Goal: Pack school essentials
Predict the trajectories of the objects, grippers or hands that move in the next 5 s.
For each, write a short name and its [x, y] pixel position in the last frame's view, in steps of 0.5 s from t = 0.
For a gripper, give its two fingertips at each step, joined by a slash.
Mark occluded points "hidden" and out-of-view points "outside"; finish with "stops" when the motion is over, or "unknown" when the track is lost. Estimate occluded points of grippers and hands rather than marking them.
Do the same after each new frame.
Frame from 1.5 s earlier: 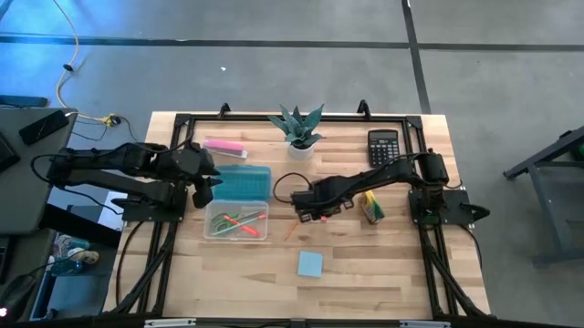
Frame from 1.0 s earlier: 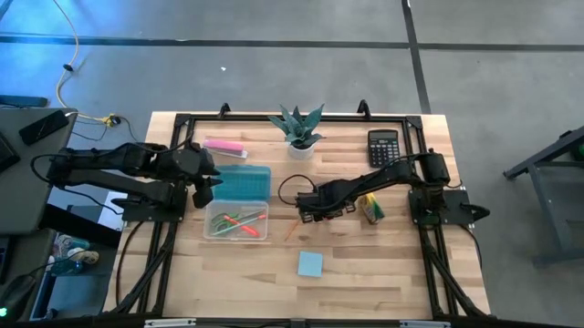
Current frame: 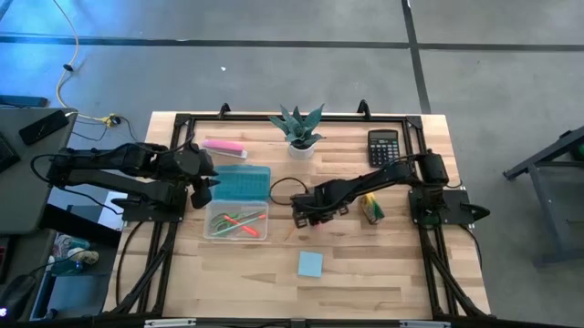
small pink sharpener: [318, 222] [290, 215] [263, 208] [247, 205] [249, 209] [250, 213] stops
robot's right gripper: [315, 220]/[317, 220] [275, 216]/[277, 215] [248, 202]/[249, 200] [247, 212]/[248, 210] [252, 220]/[253, 218] [252, 222]/[255, 217] [251, 221]/[255, 215] [260, 209]/[265, 203] [283, 200]/[288, 193] [310, 196]/[313, 187] [312, 201]/[308, 192]

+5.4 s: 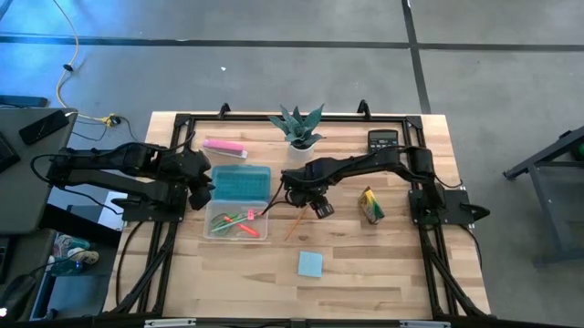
orange pencil: [297, 222] [297, 222] [295, 218] [292, 210] [296, 210] [297, 210] [293, 203] [288, 194] hidden hidden hidden
robot's left gripper: [212, 181]/[214, 187] [212, 181]/[214, 187] [212, 180]/[214, 186] [212, 179]/[214, 185] [212, 179]/[214, 185] [212, 179]/[214, 185] [212, 179]/[214, 186] [206, 188]/[209, 194] [200, 190]/[205, 194] [202, 190]/[202, 191] [202, 197]/[202, 197]
robot's right gripper: [313, 204]/[309, 195] [314, 205]/[310, 197] [315, 204]/[314, 202] [318, 206]/[318, 206] [328, 210]/[328, 209] [327, 213]/[327, 213] [327, 214]/[327, 214] [300, 208]/[300, 208] [293, 194]/[293, 193] stops

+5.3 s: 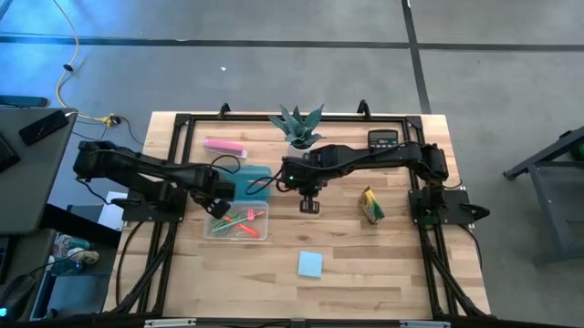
clear pencil case with teal lid: [237, 202] [245, 204] [257, 207] stops
small pink sharpener: [251, 214] [258, 217] [269, 220] [274, 220] [274, 220] [274, 220] hidden hidden hidden [274, 220] [274, 220]
orange pencil: hidden hidden hidden hidden hidden [268, 216] [267, 218] [264, 223] [262, 227] stops
green pen with orange end: [237, 222] [245, 225] [257, 227] stops
bright orange marker: [241, 226] [249, 229] [260, 232] stops
green-handled scissors: [233, 219] [241, 222] [251, 224] stops
robot's left gripper: [206, 200]/[206, 200] [215, 203]/[215, 203] [231, 205]/[231, 205] [225, 200]/[225, 200] [220, 183]/[220, 183] [214, 167]/[214, 167] stops
robot's right gripper: [303, 190]/[303, 190] [316, 183]/[316, 183] [317, 179]/[317, 179] [316, 186]/[316, 186] [294, 203]/[294, 203] [277, 212]/[277, 212] [274, 218]/[274, 217] [279, 219]/[279, 219] [283, 221]/[282, 215] [283, 221]/[283, 215] [286, 219]/[288, 213]

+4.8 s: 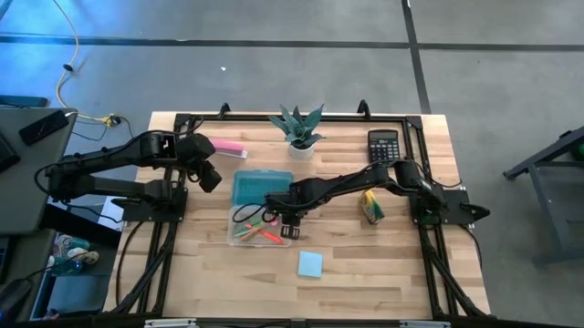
robot's left gripper: [213, 168]/[213, 168] [212, 166]/[215, 170] [222, 178]/[224, 181] [217, 181]/[217, 181] [209, 176]/[209, 176] [205, 169]/[205, 169] [224, 177]/[224, 177] [229, 181]/[229, 181] stops
robot's right gripper: [287, 220]/[288, 215] [285, 215]/[287, 209] [288, 186]/[292, 180] [297, 168]/[302, 164] [299, 160]/[304, 156] [299, 160]/[304, 156] [301, 166]/[306, 162] [301, 175]/[305, 170] [301, 193]/[305, 188] [304, 230]/[306, 223] [309, 239]/[310, 232]

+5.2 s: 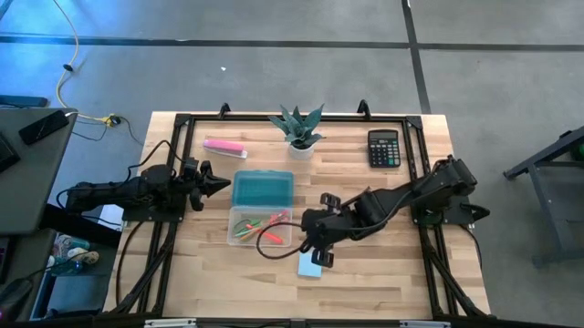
robot's right gripper: [309, 238]/[311, 230] [311, 260]/[313, 235] [312, 274]/[312, 247] [311, 282]/[311, 255] [311, 278]/[313, 252] [310, 276]/[312, 251] [311, 273]/[312, 248] [311, 272]/[311, 247] [310, 273]/[310, 248] [308, 270]/[310, 249] [307, 267]/[310, 248]

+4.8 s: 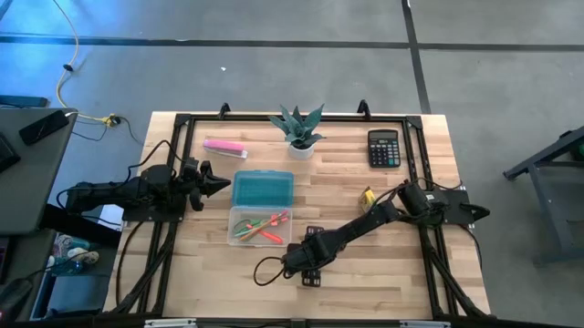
robot's right gripper: [308, 269]/[310, 250] [299, 259]/[302, 240] [270, 236]/[272, 217] [271, 240]/[273, 221] [271, 238]/[276, 215] [275, 204]/[289, 185] [290, 196]/[307, 179] [314, 190]/[329, 169] [340, 194]/[358, 179] [361, 202]/[379, 190] [364, 209]/[379, 201]

